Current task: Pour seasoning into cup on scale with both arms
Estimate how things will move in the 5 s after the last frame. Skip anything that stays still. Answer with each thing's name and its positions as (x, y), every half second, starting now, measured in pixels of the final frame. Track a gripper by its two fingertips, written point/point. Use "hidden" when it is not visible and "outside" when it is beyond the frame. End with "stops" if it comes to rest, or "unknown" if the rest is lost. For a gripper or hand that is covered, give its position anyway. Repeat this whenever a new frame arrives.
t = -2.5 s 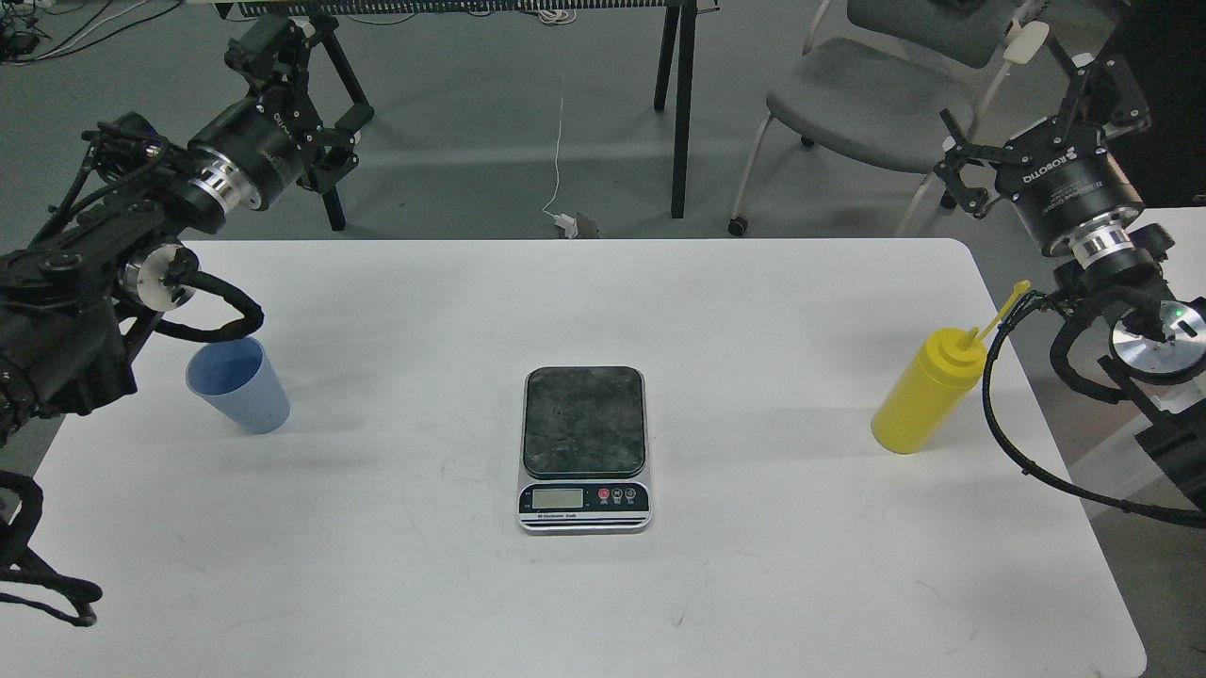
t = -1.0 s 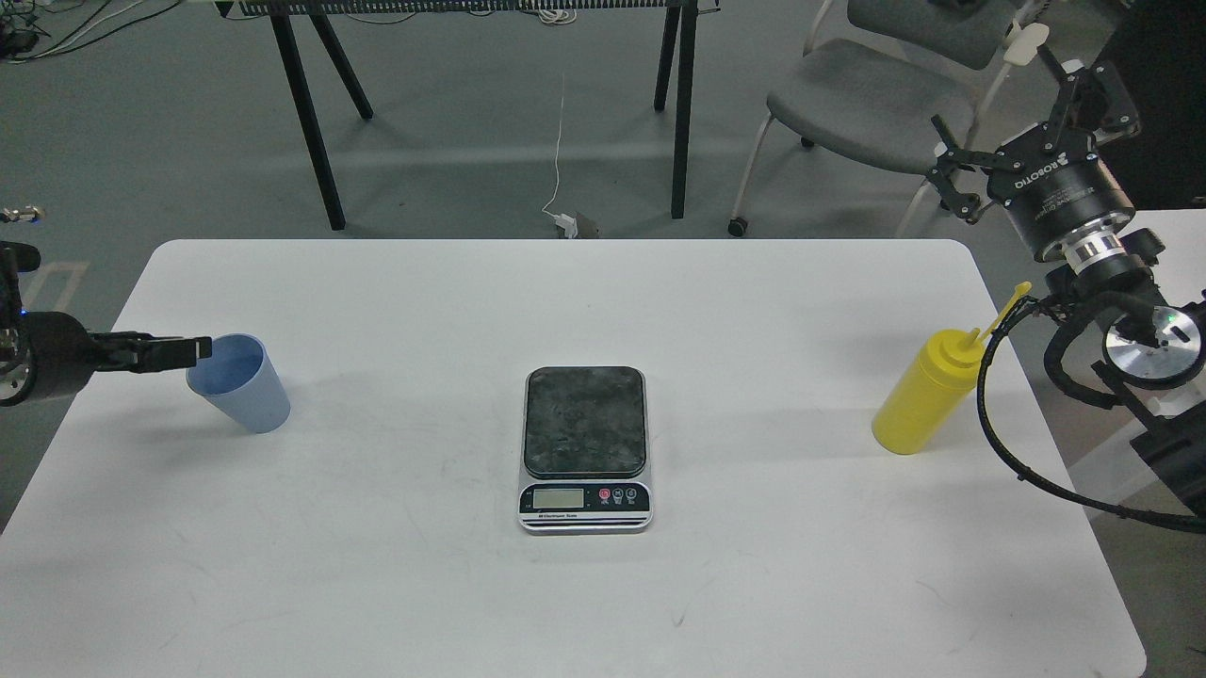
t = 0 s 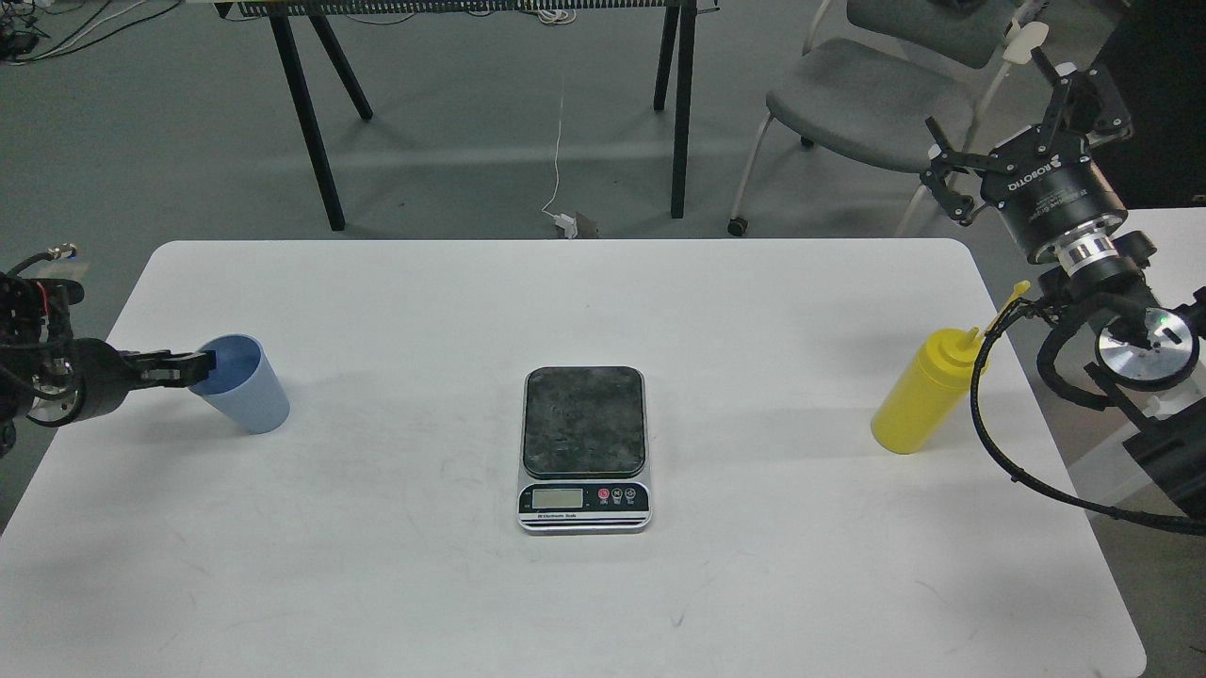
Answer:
blue plastic cup: (239, 384) (238, 376) (287, 348) (387, 305) (510, 330) (566, 365) (572, 376) (595, 384) (618, 381) (614, 383) (609, 386)
robot's left gripper: (194, 362)/(188, 361) (198, 362)/(198, 362) (220, 346)/(220, 346) (356, 275)/(356, 275) (507, 283)/(507, 283) (563, 326)/(562, 325) (554, 342)/(554, 342) (581, 352)/(578, 348) (607, 354)/(584, 334) (583, 159)/(538, 167) (224, 9)/(260, 85)
robot's right gripper: (1034, 53)/(936, 116) (1032, 55)/(935, 118) (1031, 67)/(935, 128) (1035, 70)/(939, 131) (1045, 72)/(948, 132) (1044, 84)/(948, 143) (1055, 92)/(959, 150) (1053, 93)/(957, 151) (1051, 94)/(955, 152) (1106, 75)/(999, 128) outside/(1100, 190)

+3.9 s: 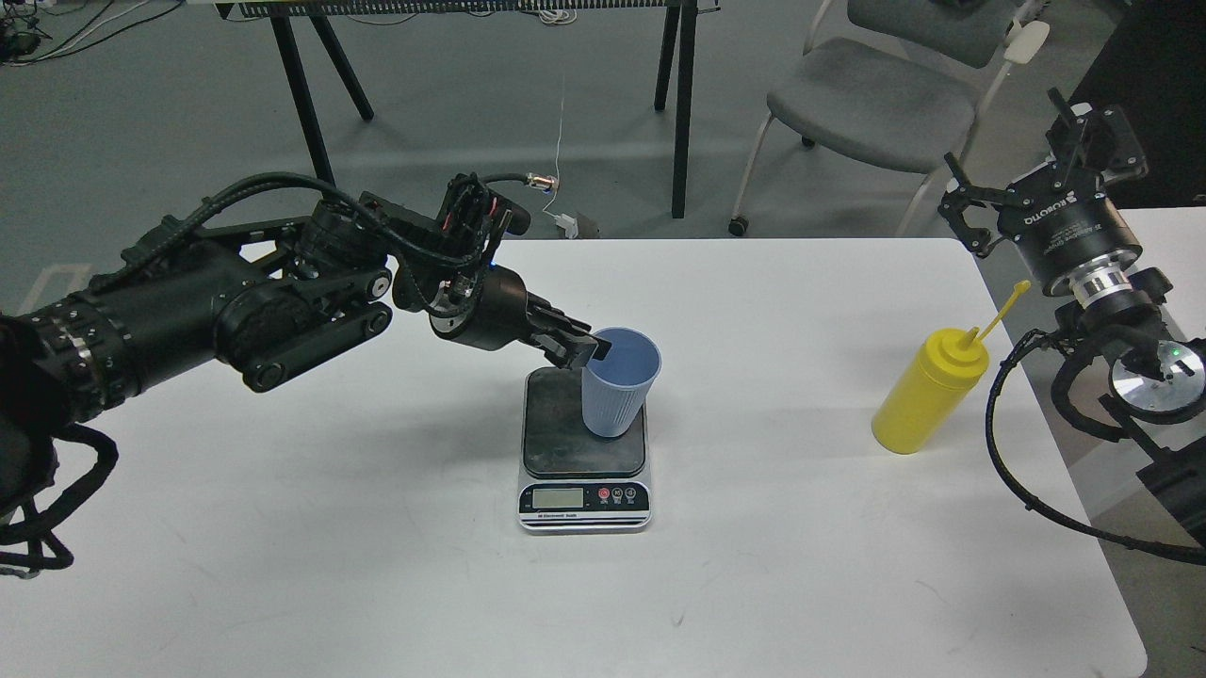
yellow squeeze bottle: (929, 390) (929, 390) (929, 390) (929, 390) (929, 390) (930, 383) (926, 373) (916, 341) (801, 203) (708, 141) (629, 186)
robot's left gripper: (605, 353)/(583, 334) (594, 214)/(550, 208) outside/(267, 66) (198, 80)/(240, 149) (207, 81)/(248, 150) (199, 99)/(240, 167) (202, 98)/(243, 166) (204, 111)/(243, 178) (210, 108)/(250, 175) (212, 107)/(254, 174) (221, 112)/(263, 178)
robot's right gripper: (1052, 94)/(956, 152) (1088, 76)/(984, 131) outside/(1096, 175) (1192, 343)/(1092, 381) (1048, 420)/(963, 446) (998, 383)/(916, 408) (960, 337)/(884, 356) (941, 310)/(916, 319) (772, 178)/(767, 198) (635, 173)/(649, 180) (587, 246)/(603, 243)

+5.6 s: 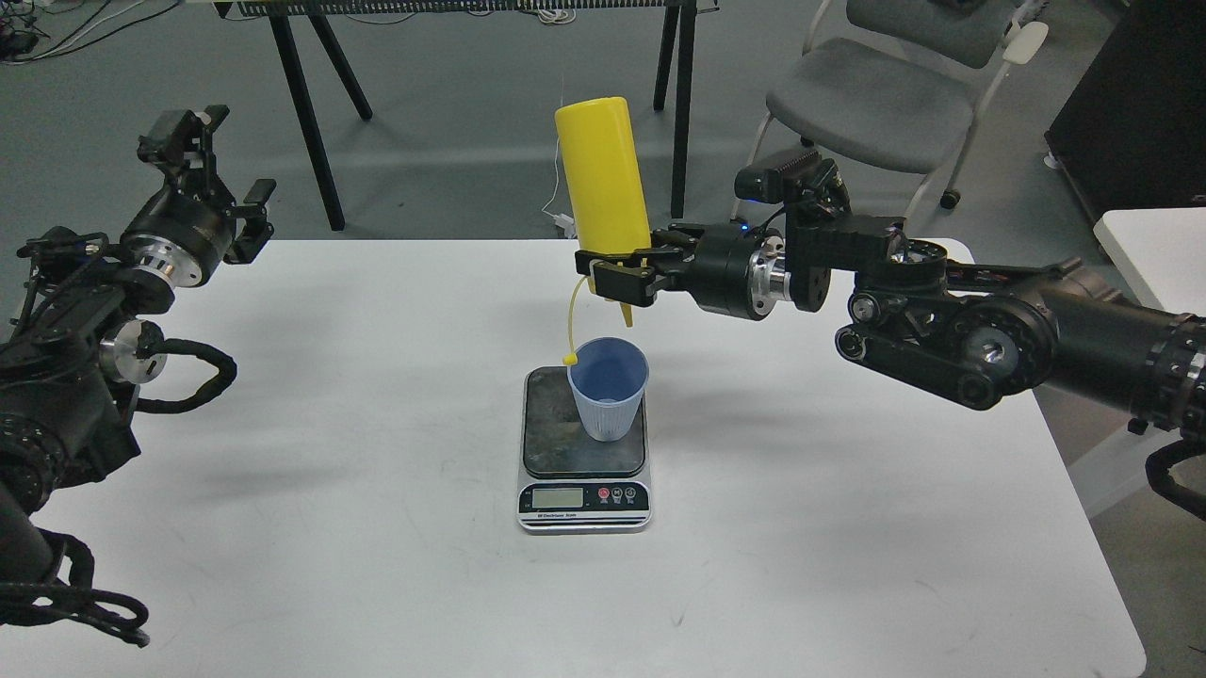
yellow squeeze bottle: (607, 200) (699, 138) (924, 247) (963, 351) (981, 375) (973, 375) (953, 368) (948, 376) (943, 370) (945, 371) (958, 375)
robot's left gripper: (222, 112)/(265, 179) (220, 111)/(263, 179) (238, 115)/(280, 182) stops
robot's right gripper: (585, 255)/(601, 247) (663, 165)/(675, 177) (948, 215)/(917, 234) (995, 322)/(961, 326) (1014, 341)/(981, 341) (1001, 341)/(963, 340) (994, 331)/(927, 329) (992, 346)/(906, 346) (983, 348)/(895, 349) (982, 356)/(894, 357) (1003, 361)/(914, 363)

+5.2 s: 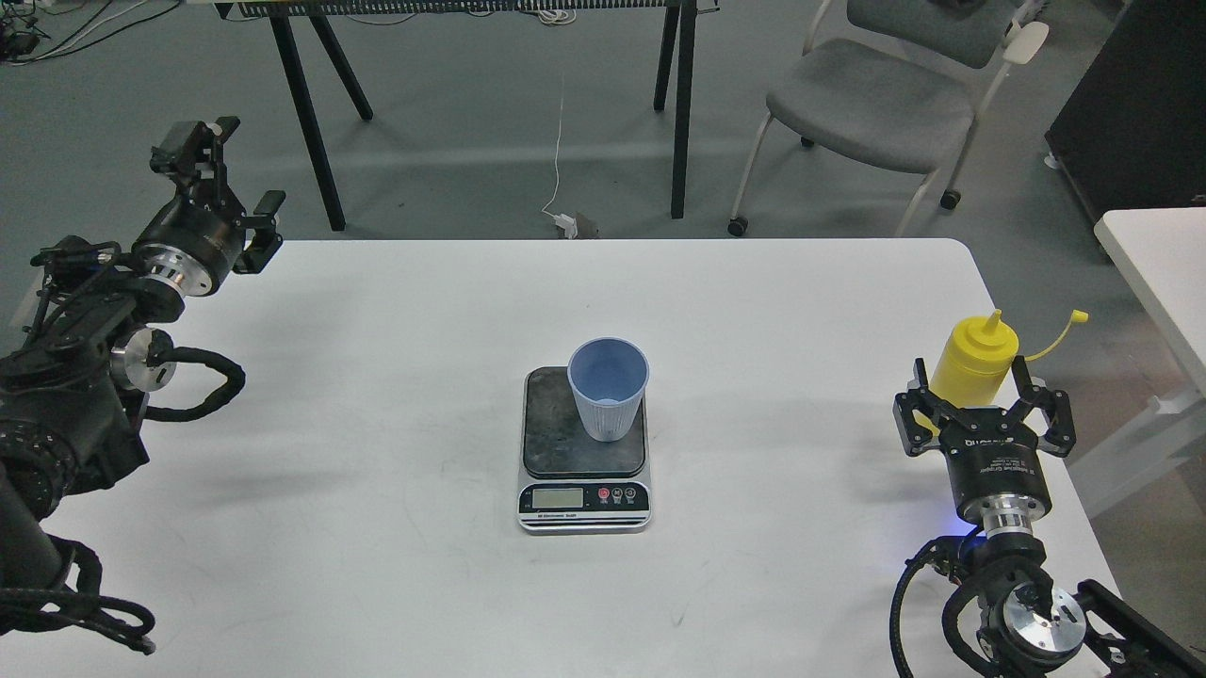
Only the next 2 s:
robot's right gripper: (1015, 360)/(924, 361) (1029, 380)/(936, 383) (1061, 428)/(966, 433) outside/(1185, 359) outside/(1161, 56)

